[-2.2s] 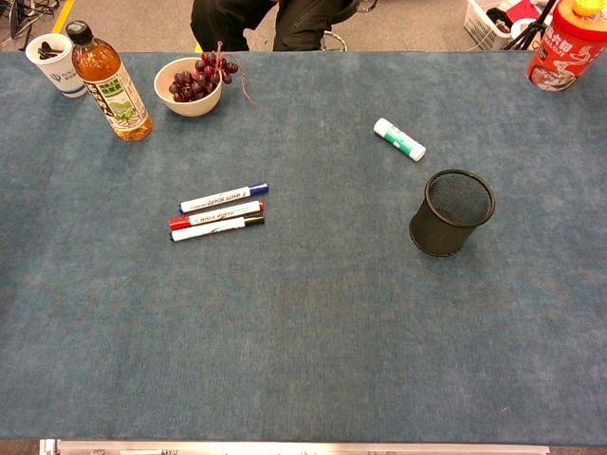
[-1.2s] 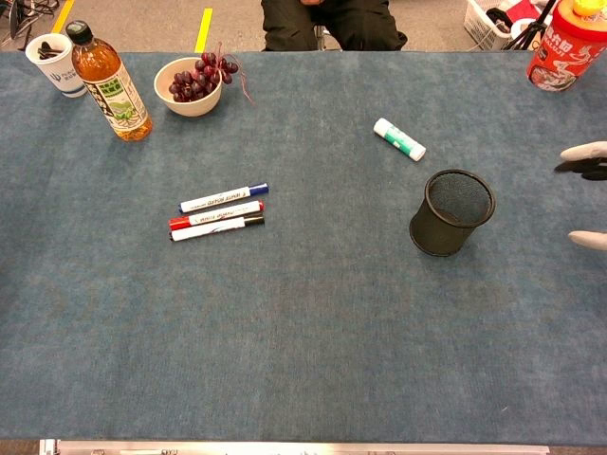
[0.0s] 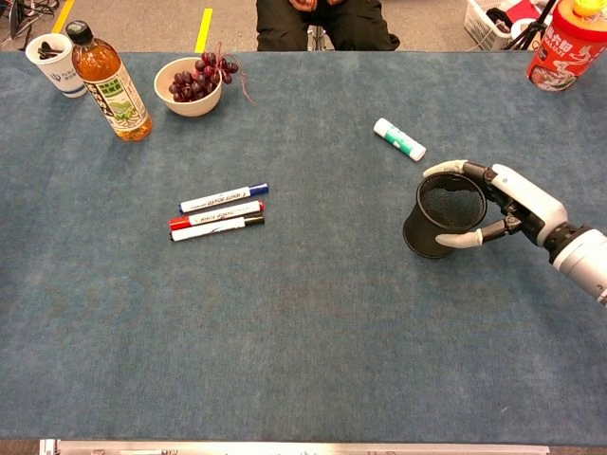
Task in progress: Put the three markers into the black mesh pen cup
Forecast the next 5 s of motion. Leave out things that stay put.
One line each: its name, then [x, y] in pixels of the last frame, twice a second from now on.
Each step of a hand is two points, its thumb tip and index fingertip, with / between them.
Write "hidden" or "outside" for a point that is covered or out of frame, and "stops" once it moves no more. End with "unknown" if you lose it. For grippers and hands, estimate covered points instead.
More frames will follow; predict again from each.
black mesh pen cup: [445, 215] [428, 216] [410, 201] [434, 155] [469, 117] [498, 105] [512, 97] [528, 92] [539, 91] [543, 91] [549, 90]
left robot hand: outside outside outside outside [70, 203]/[98, 165] [125, 203]/[144, 176] [164, 200]/[176, 180] [193, 205]/[213, 179] [200, 209]/[223, 180] [193, 200]/[216, 173] [190, 197]/[213, 169]
right robot hand: [437, 239]/[424, 173] [416, 239]/[403, 177] [400, 223]/[388, 161] [426, 179]/[412, 110] [462, 141]/[447, 69] [489, 129]/[476, 55] [503, 121]/[490, 45] [518, 117]/[506, 43] [529, 115]/[518, 40] [535, 115]/[524, 40] [541, 114]/[530, 39]

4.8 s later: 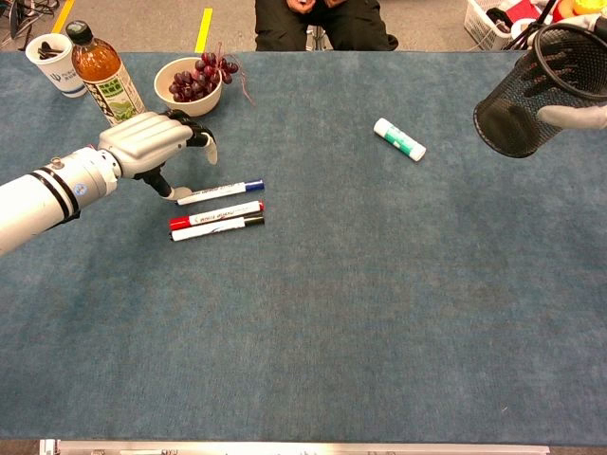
black mesh pen cup: [546, 90] [552, 89] [560, 87] [556, 87] [559, 84] [567, 82] [569, 84] [565, 91] [537, 107] [464, 133] [390, 148]
blue-capped marker: [220, 192] [219, 192] [218, 188] [212, 186] [212, 186] [213, 188] [215, 195] [216, 195] [212, 171] [198, 127] [198, 88]
red-capped marker: [216, 215] [216, 215] [216, 215] [216, 215] [216, 215] [216, 215] [217, 221] [218, 231] stops
black-capped marker: [217, 227] [217, 227] [217, 227] [217, 227] [217, 227] [217, 227] [218, 232] [219, 242] stops
left robot hand: [191, 191]/[213, 163] [189, 207]/[211, 179] [187, 196]/[206, 170] [178, 195]/[191, 174] [177, 196]/[187, 179] [180, 197]/[189, 182] [184, 198]/[192, 185] [187, 192]/[194, 181] [182, 167]/[187, 154] [165, 122]/[169, 107] [163, 82]/[166, 65]
right robot hand: [539, 114]/[527, 40] [544, 114]/[534, 39] [551, 112]/[541, 37] [548, 111]/[538, 36] [551, 109]/[541, 34] [558, 108]/[549, 32] [561, 110]/[552, 34] [556, 117]/[547, 41] [529, 132]/[518, 58] [452, 158]/[440, 81] [378, 170]/[369, 96]

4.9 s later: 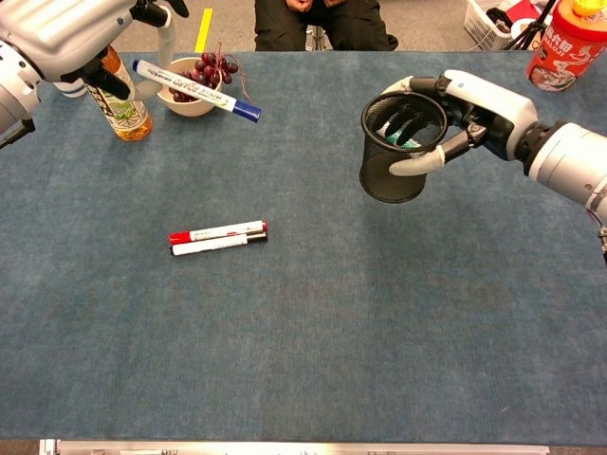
black mesh pen cup: [402, 147] [342, 150] [308, 151] [300, 155] [300, 147] [289, 143] [287, 142] [274, 141] [255, 141] [280, 130] [371, 88]
blue-capped marker: [196, 90] [206, 81] [214, 85] [213, 81] [210, 78] [207, 74] [211, 78] [218, 89] [228, 122] [258, 112] [345, 63]
left robot hand: [161, 84]/[164, 67] [170, 73]/[174, 57] [182, 78]/[186, 63] [184, 74]/[187, 59] [181, 72]/[184, 56] [180, 70]/[184, 54] [182, 73]/[186, 57] [190, 83]/[195, 67] [205, 100]/[220, 81] [177, 86]/[209, 16] [124, 110]/[160, 54]
right robot hand: [390, 170]/[380, 96] [331, 169]/[325, 99] [294, 168]/[293, 101] [285, 172]/[285, 106] [285, 164]/[285, 100] [274, 161]/[275, 96] [272, 159]/[273, 95] [259, 160]/[259, 94] [240, 162]/[239, 93] [265, 151]/[266, 82] [355, 108]/[357, 33]

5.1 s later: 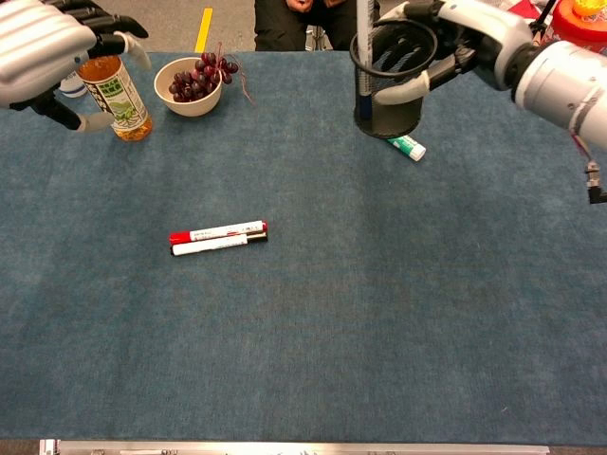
black mesh pen cup: [392, 78] [443, 74] [467, 75] [473, 78] [474, 80] [482, 79] [485, 78] [489, 78] [499, 76] stops
blue-capped marker: [365, 52] [434, 47] [470, 50] [479, 53] [480, 56] [487, 55] [491, 54] [495, 53] [504, 52] stops
black-capped marker: [219, 244] [219, 244] [219, 244] [219, 244] [219, 244] [222, 244] [222, 244] [226, 244] [237, 248] stops
left robot hand: [113, 117]/[149, 67] [135, 188]/[179, 136] [161, 231]/[214, 172] [179, 241]/[234, 177] [176, 244]/[231, 180] [184, 250]/[242, 188] [170, 239]/[229, 177] [179, 244]/[238, 185] [196, 248]/[255, 186] [190, 248]/[240, 199] [187, 245]/[231, 200]
right robot hand: [376, 98]/[377, 21] [426, 94]/[429, 15] [451, 96]/[455, 16] [456, 98]/[462, 17] [458, 100]/[463, 20] [465, 98]/[470, 18] [468, 97]/[474, 17] [473, 97]/[479, 16] [483, 94]/[488, 15] stops

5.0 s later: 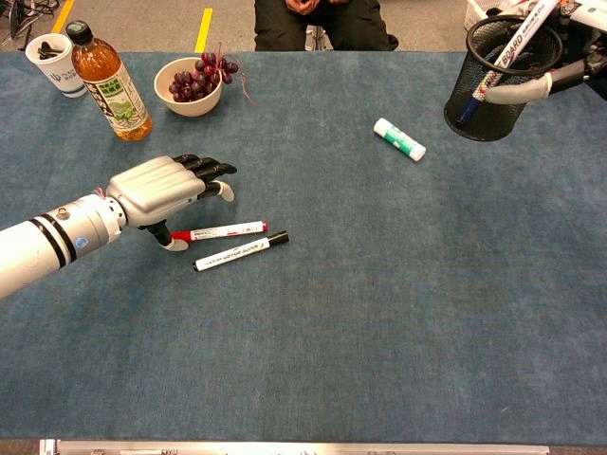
black mesh pen cup: [503, 78] [499, 77] [500, 77] [505, 77] [507, 78] [507, 80] [510, 82] [512, 81] [512, 81] [516, 82] [520, 82]
blue-capped marker: [507, 53] [505, 52] [506, 52] [512, 52] [514, 53] [514, 56] [518, 58] [520, 57] [520, 57] [525, 58] [529, 58]
red-capped marker: [218, 232] [216, 220] [217, 218] [217, 218] [217, 218] [217, 219] [218, 222] [221, 222] [221, 224] [222, 226] [226, 229]
black-capped marker: [241, 251] [241, 251] [241, 251] [241, 251] [241, 251] [241, 251] [241, 251] [241, 251] [241, 251] [241, 251] [245, 269]
left robot hand: [187, 245]/[231, 200] [178, 223]/[211, 183] [184, 229]/[202, 204] [193, 221]/[205, 209] [197, 220]/[210, 210] [200, 223]/[212, 212] [202, 226]/[214, 215] [204, 226]/[216, 215] [200, 230]/[212, 217] [206, 232]/[215, 219] [209, 228]/[218, 219]
right robot hand: [486, 95]/[492, 16] [483, 94]/[489, 15] [483, 95]/[490, 15] [489, 93]/[496, 14] [490, 94]/[499, 15] [491, 96]/[499, 18] [494, 98]/[502, 20] [497, 97]/[505, 19] [497, 97]/[505, 19] [500, 97]/[508, 19] [504, 97]/[513, 20]

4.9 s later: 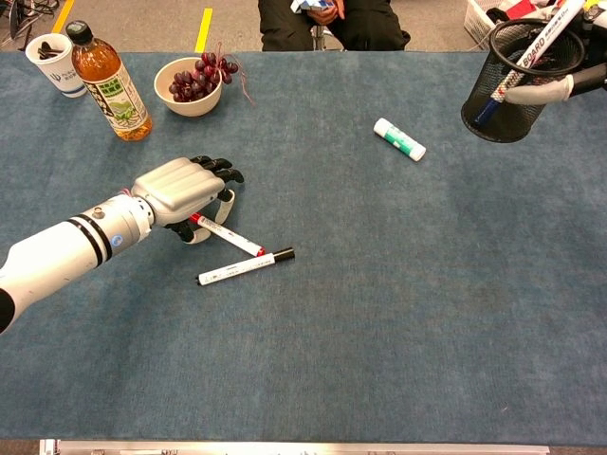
black mesh pen cup: [522, 81] [512, 87] [467, 107] [407, 134] [363, 153] [323, 150] [289, 148] [265, 142] [249, 140] [249, 139] [244, 136]
blue-capped marker: [531, 57] [521, 65] [471, 87] [410, 116] [366, 137] [326, 134] [294, 133] [269, 126] [255, 125] [254, 123] [249, 119]
red-capped marker: [226, 233] [227, 213] [205, 155] [188, 113] [203, 96] [221, 62] [229, 41] [234, 38] [247, 44] [253, 43] [260, 43]
black-capped marker: [245, 266] [248, 277] stops
left robot hand: [209, 232]/[218, 223] [210, 212]/[219, 202] [191, 157]/[198, 145] [174, 120]/[178, 102] [189, 111]/[192, 90] [211, 90]/[211, 65] [225, 78]/[221, 47] [233, 72]/[229, 45] [245, 80]/[239, 52] [252, 81]/[246, 53] [258, 85]/[252, 59]
right robot hand: [506, 96]/[515, 18] [496, 102]/[504, 27] [452, 125]/[455, 49] [395, 154]/[389, 80] [353, 176]/[345, 102] [311, 174]/[305, 99] [275, 171]/[275, 98] [247, 161]/[252, 91] [229, 157]/[237, 89] [227, 155]/[237, 89] [221, 150]/[233, 85]

